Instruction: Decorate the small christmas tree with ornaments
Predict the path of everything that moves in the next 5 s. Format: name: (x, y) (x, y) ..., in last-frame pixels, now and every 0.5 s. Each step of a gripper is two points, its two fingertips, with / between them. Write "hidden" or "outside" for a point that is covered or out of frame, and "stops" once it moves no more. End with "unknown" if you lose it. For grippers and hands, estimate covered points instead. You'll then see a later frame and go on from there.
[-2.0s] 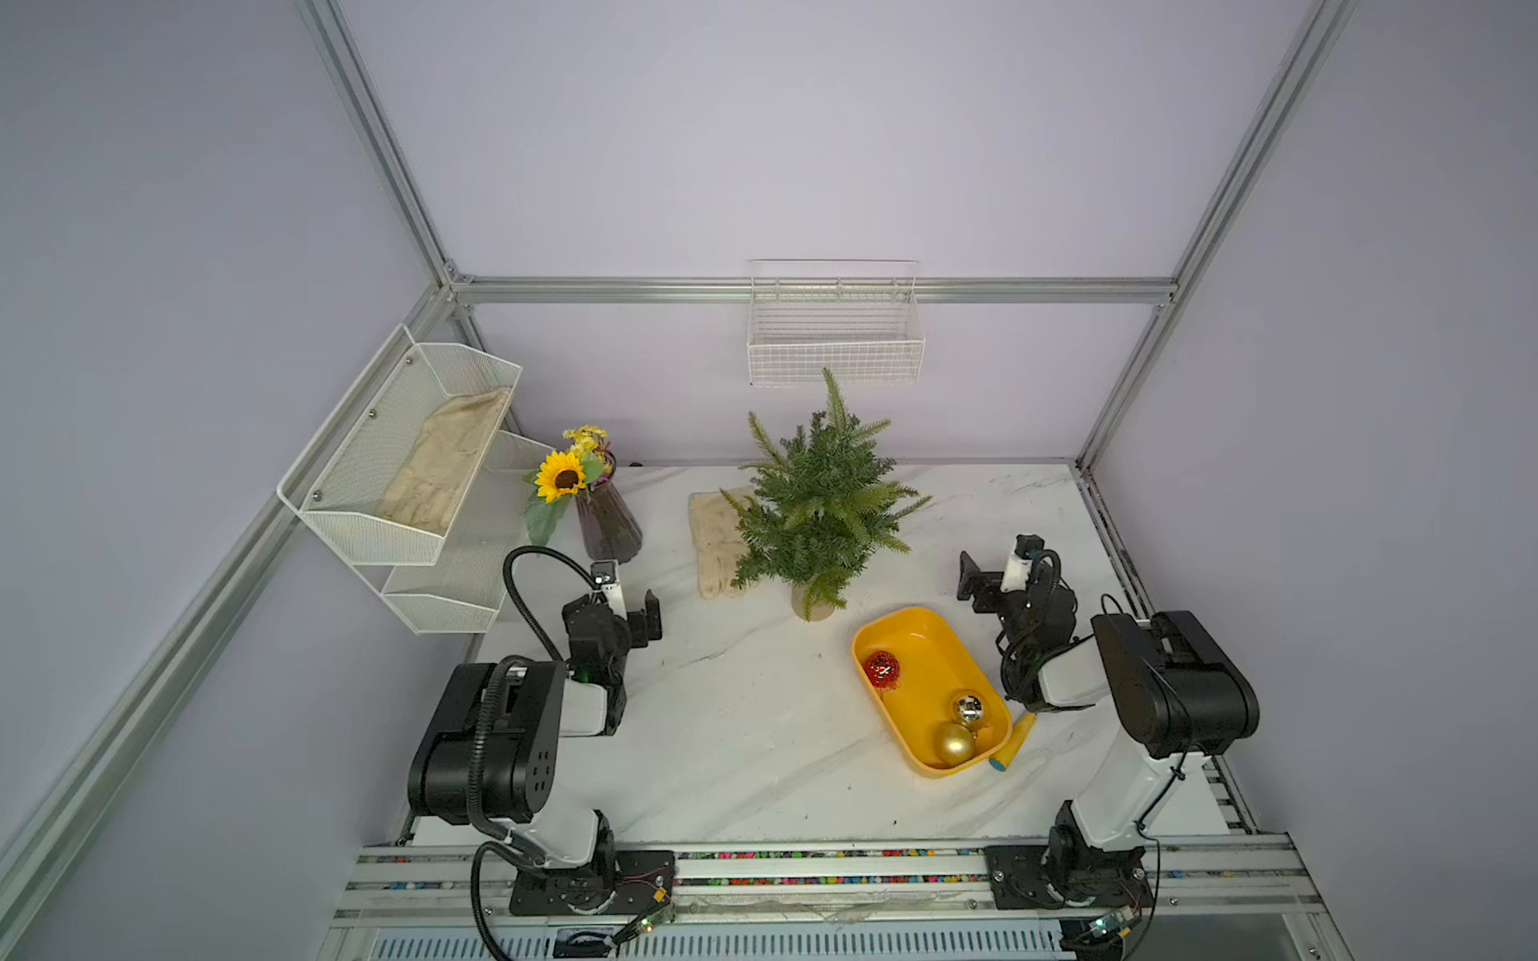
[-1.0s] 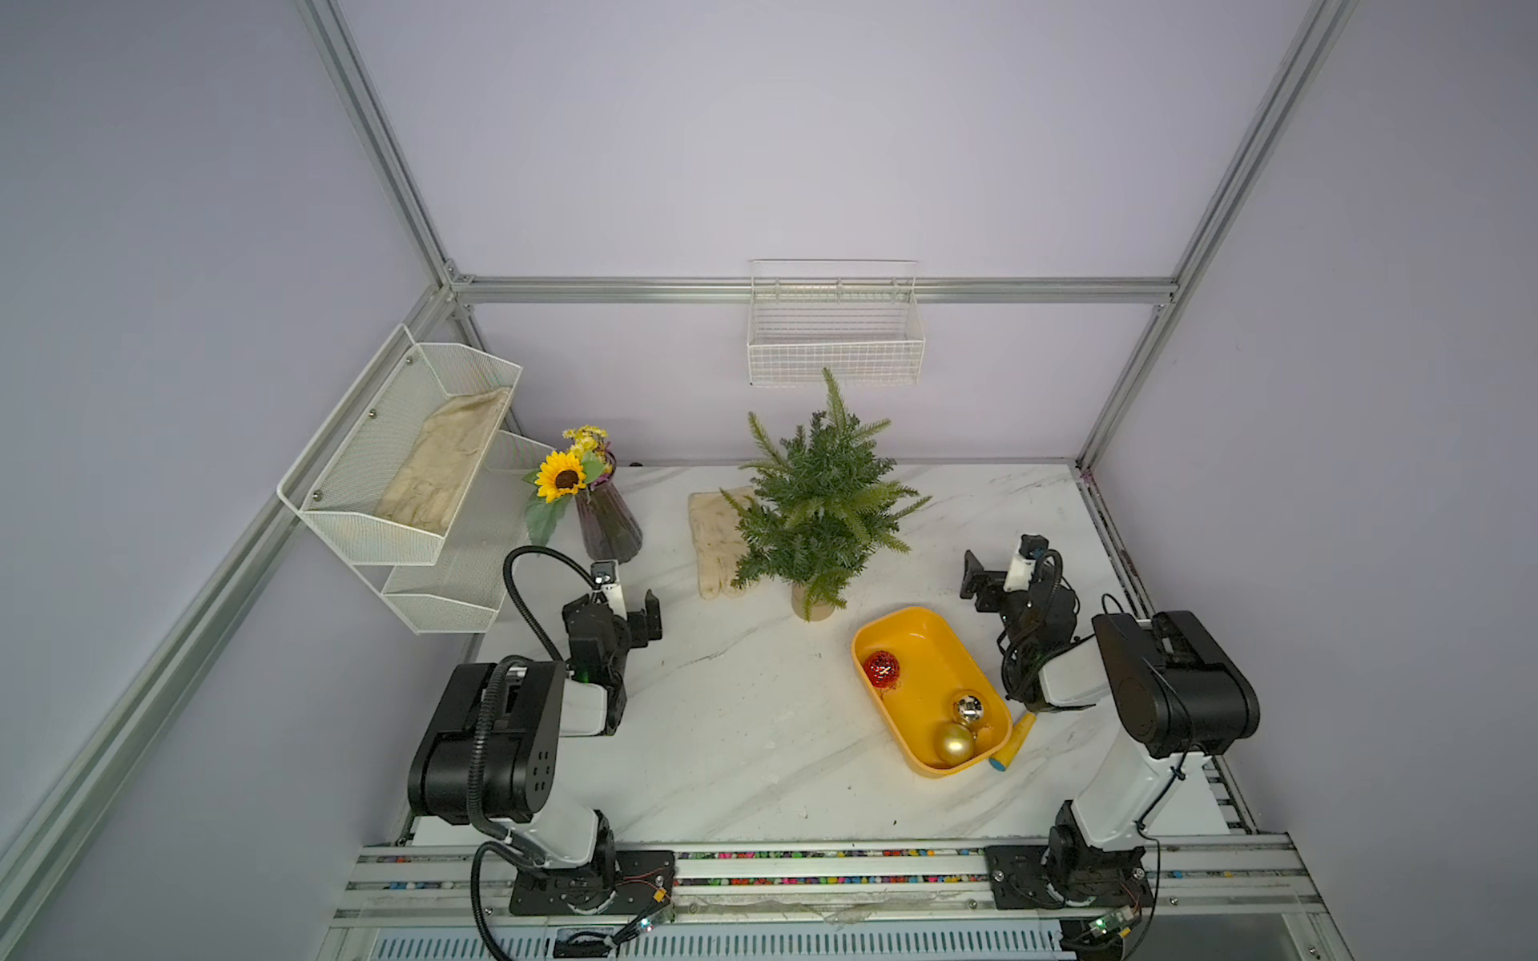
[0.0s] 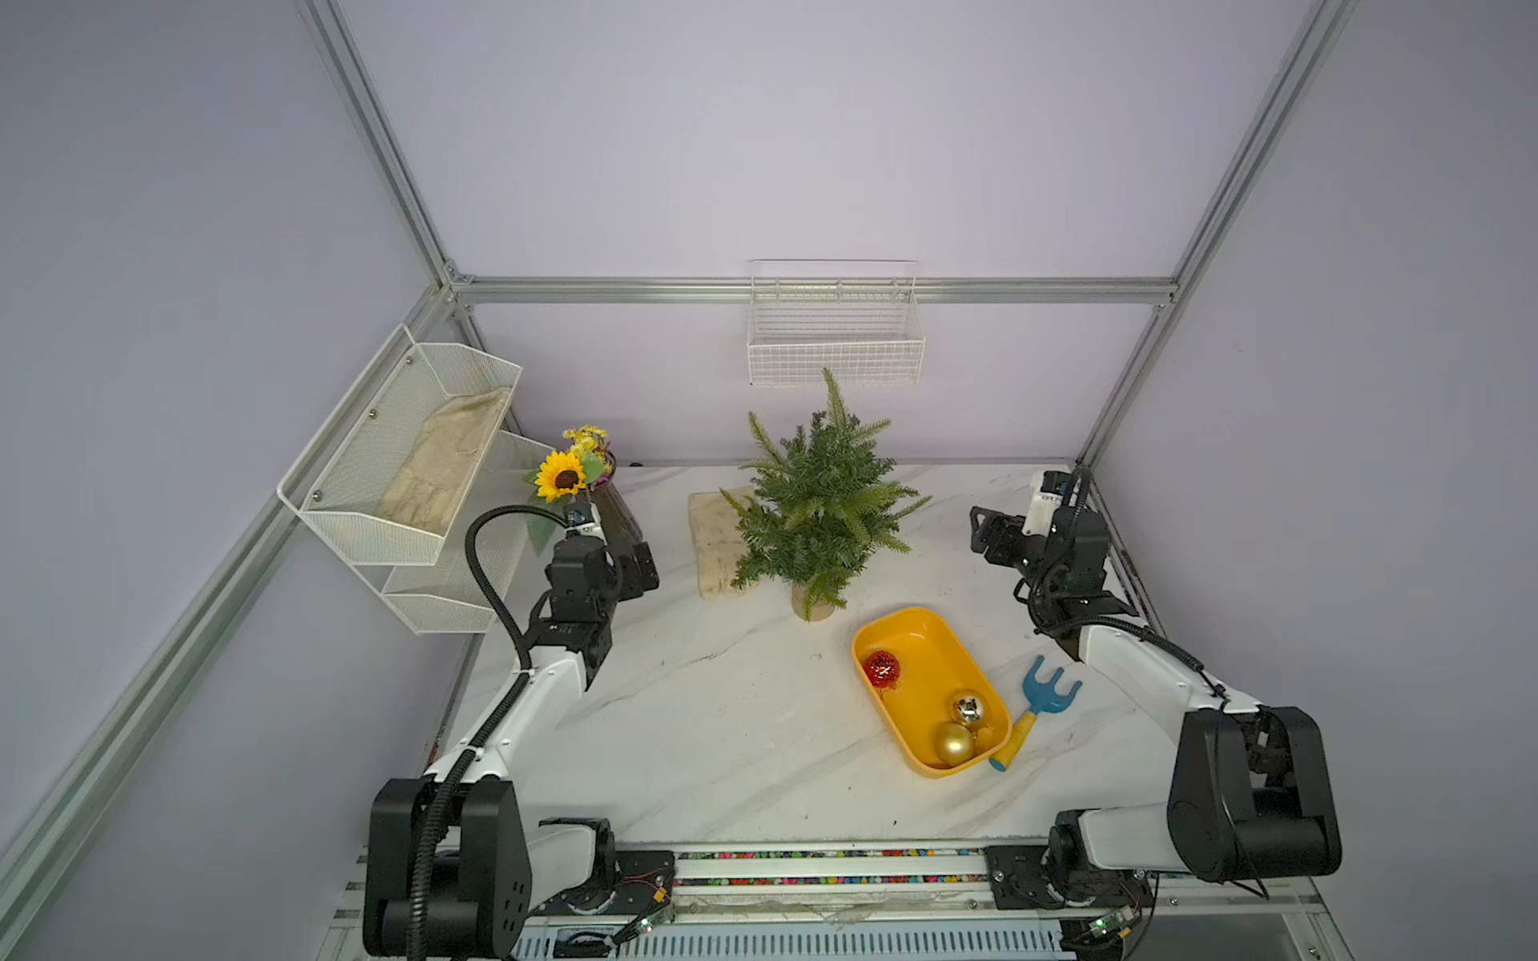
red ball ornament: (882, 668) (882, 668) (882, 668) (887, 665) hidden hidden hidden hidden hidden (956, 558) (960, 491)
robot's left gripper: (583, 561)/(643, 548) (619, 594)/(676, 587) (604, 602)/(665, 600) (598, 604)/(659, 602) (596, 605)/(657, 602) (595, 605)/(657, 603) (594, 605)/(657, 603) (594, 605)/(657, 603) (593, 603)/(656, 601) (594, 599)/(657, 598) (595, 575)/(660, 576)
robot's right gripper: (972, 511)/(1013, 519) (909, 581)/(946, 585) (878, 663)/(915, 665) (874, 669)/(912, 671) (886, 658)/(929, 660) (888, 648)/(928, 648) (885, 648)/(923, 649) (889, 649)/(923, 651) (909, 614)/(944, 618) (940, 558)/(977, 563) (936, 488)/(974, 492)

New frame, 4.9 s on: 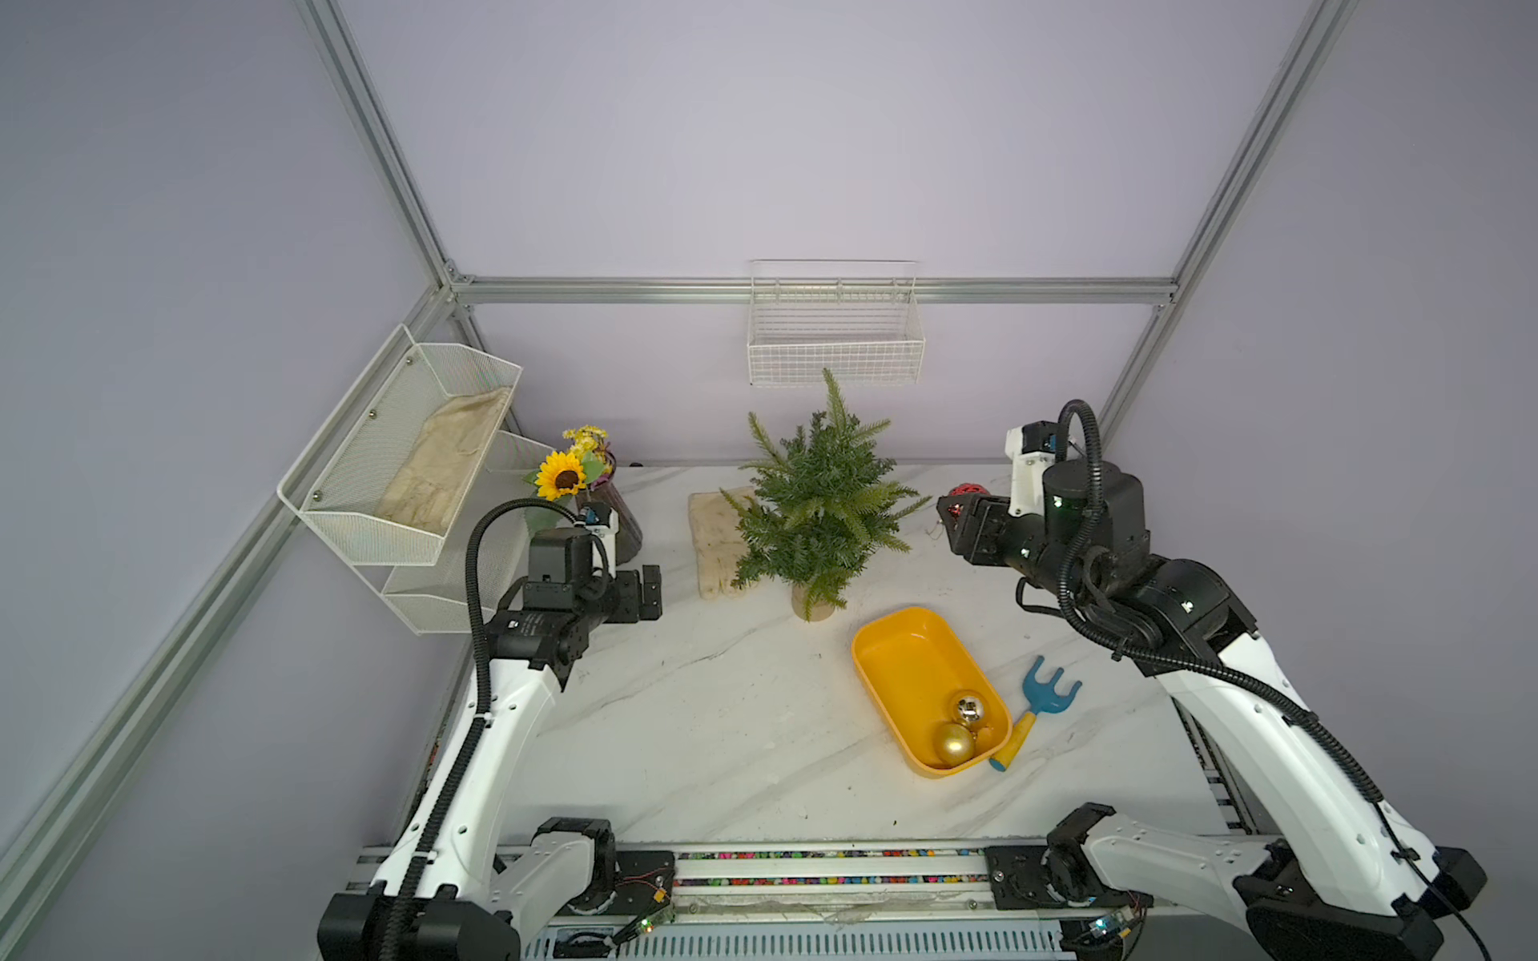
red ball ornament: (966, 505) (937, 437) (882, 430) (864, 433) (851, 433) (851, 432) (855, 436) (856, 437) (857, 437) stops
robot's right gripper: (940, 503)/(978, 507) (909, 438)/(945, 440) (856, 433)/(886, 432) (833, 441)/(862, 439) (826, 438)/(853, 435) (827, 435)/(856, 432) (829, 440)/(860, 438) (833, 448)/(865, 446) stops

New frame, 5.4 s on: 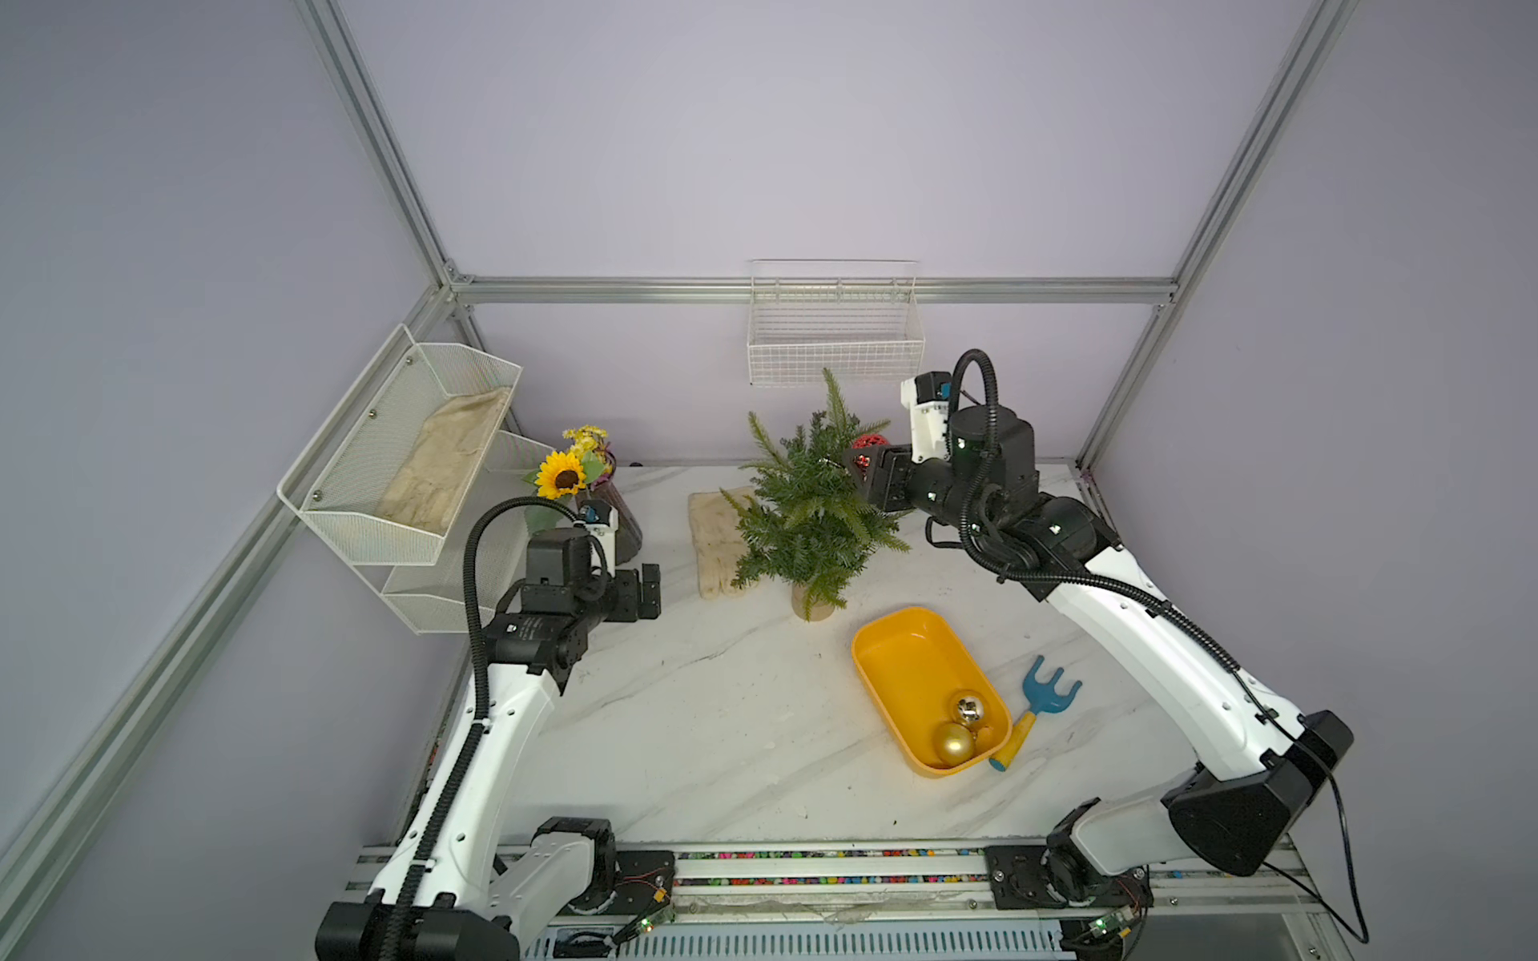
robot's left gripper: (593, 574)/(658, 575) (666, 531)/(719, 540) (800, 468)/(823, 477) (831, 478)/(833, 478) (815, 458)/(816, 458) stops

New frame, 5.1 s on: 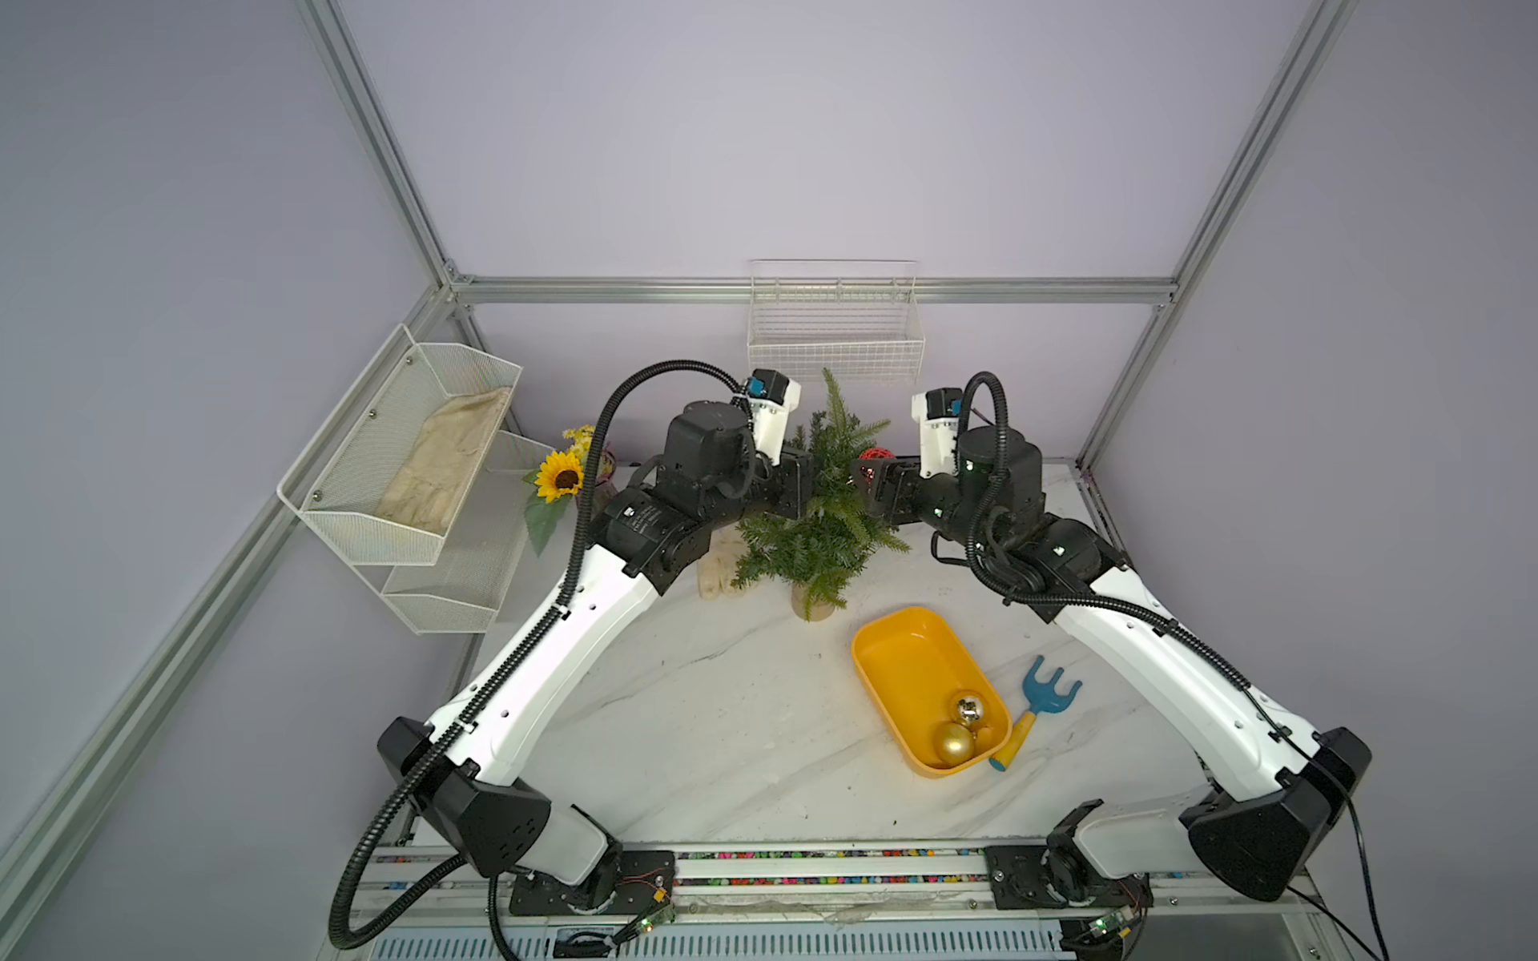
shiny silver ball ornament: (966, 709) (966, 709) (966, 709) (966, 709) (966, 709) hidden hidden (948, 689) (927, 679) stops
robot's left gripper: (821, 462)/(821, 462) (818, 458)/(818, 458) (796, 461)/(796, 461) (762, 522)/(763, 522) (715, 574)/(736, 582) (689, 583)/(726, 601) stops
robot's right gripper: (851, 465)/(892, 462) (870, 455)/(918, 454) (925, 490)/(976, 494) (925, 597)/(972, 609) (939, 672)/(985, 696) (935, 699)/(979, 727) (930, 684)/(972, 709) (931, 675)/(970, 695) (911, 661)/(951, 683) (905, 650)/(948, 666) (903, 676)/(948, 689)

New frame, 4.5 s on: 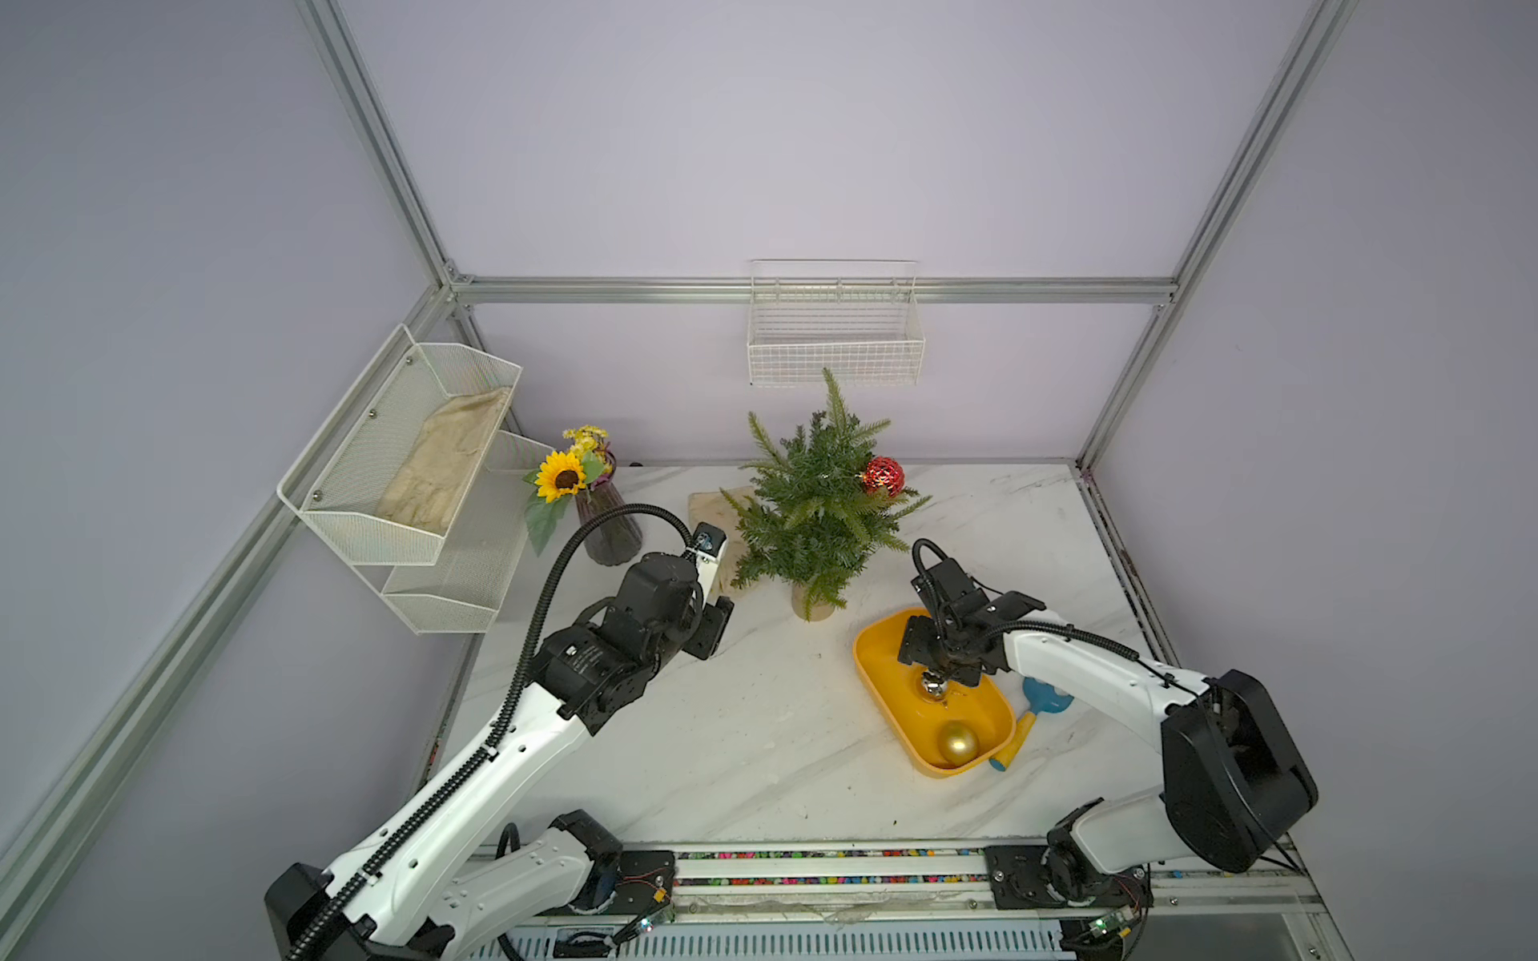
shiny silver ball ornament: (935, 682) (930, 687) hidden hidden hidden (923, 627) (909, 609) (892, 560) stops
robot's left gripper: (688, 583)/(726, 602) (688, 583)/(727, 602) (688, 583)/(727, 602) (687, 584)/(726, 603) (686, 584)/(725, 603) (703, 584)/(740, 603) (762, 571)/(794, 593) (835, 597)/(854, 624) (865, 572)/(882, 596) (865, 564)/(881, 589) (871, 571)/(871, 572)
robot's right gripper: (905, 650)/(948, 666) (903, 676)/(948, 689) (905, 685)/(948, 696) (920, 685)/(963, 695) (922, 686)/(960, 694) (910, 644)/(947, 654) (894, 602)/(925, 609) (881, 561)/(898, 560) stops

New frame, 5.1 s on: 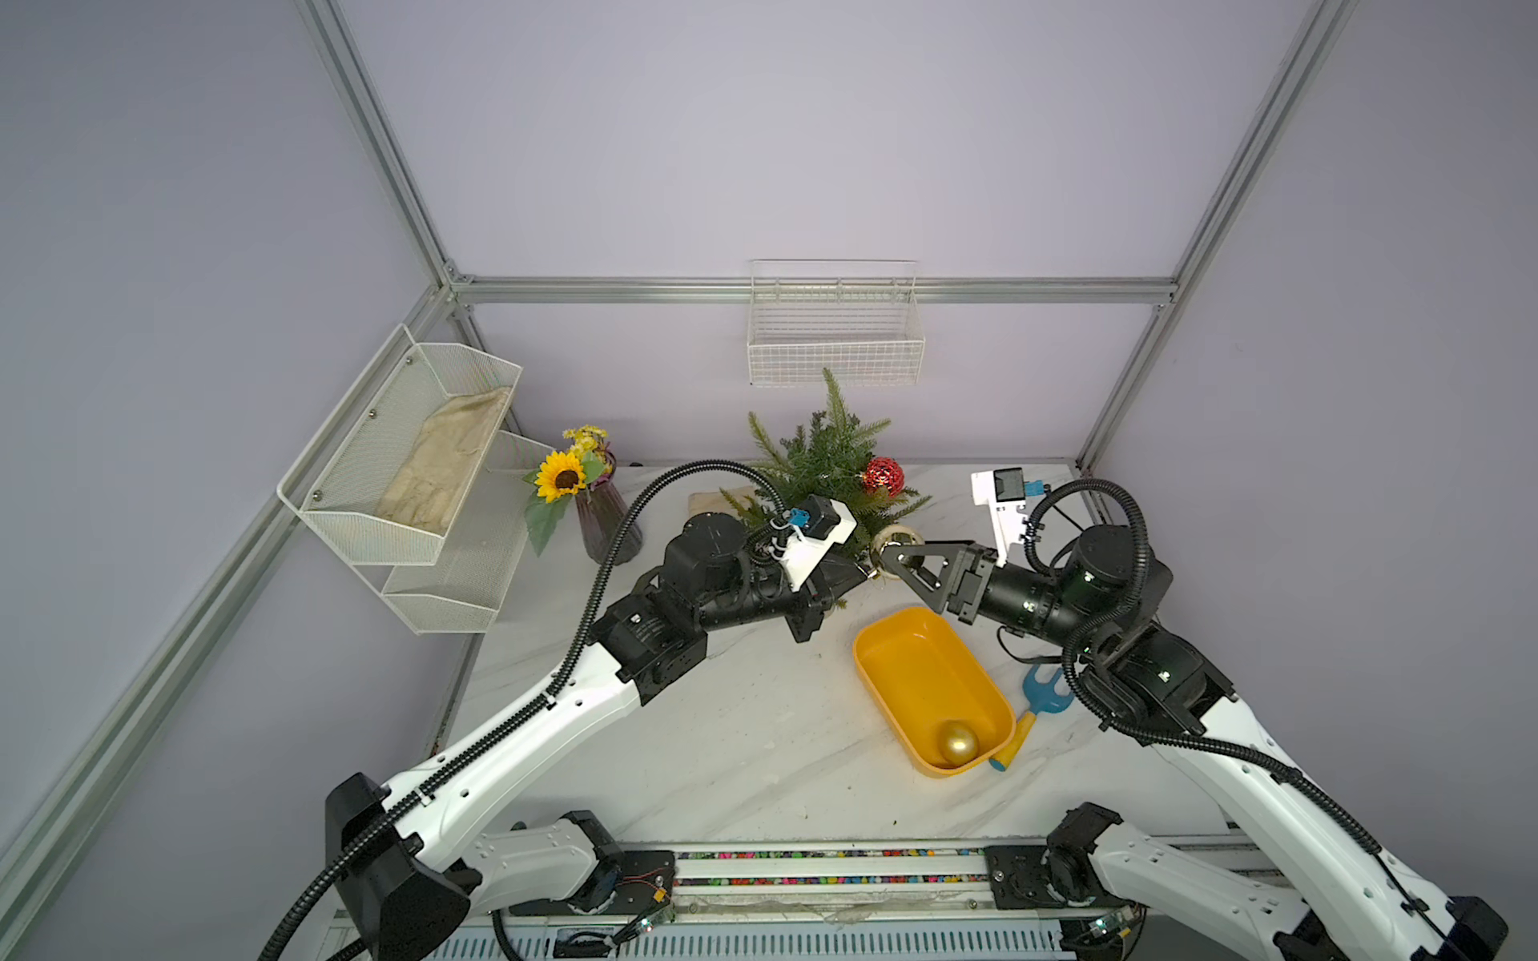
shiny silver ball ornament: (896, 550) (899, 543) (885, 557) (880, 570) stops
robot's left gripper: (870, 572)/(870, 572) (856, 587)/(856, 587) (841, 596)/(841, 596) (833, 608)/(834, 609) (831, 621)/(832, 622) (834, 646)/(835, 646) (832, 650)/(833, 651) (829, 646)/(830, 647) (830, 641)/(831, 642) stops
robot's right gripper: (884, 553)/(895, 550) (885, 544)/(900, 543) (869, 556)/(885, 556) (866, 569)/(884, 569) stops

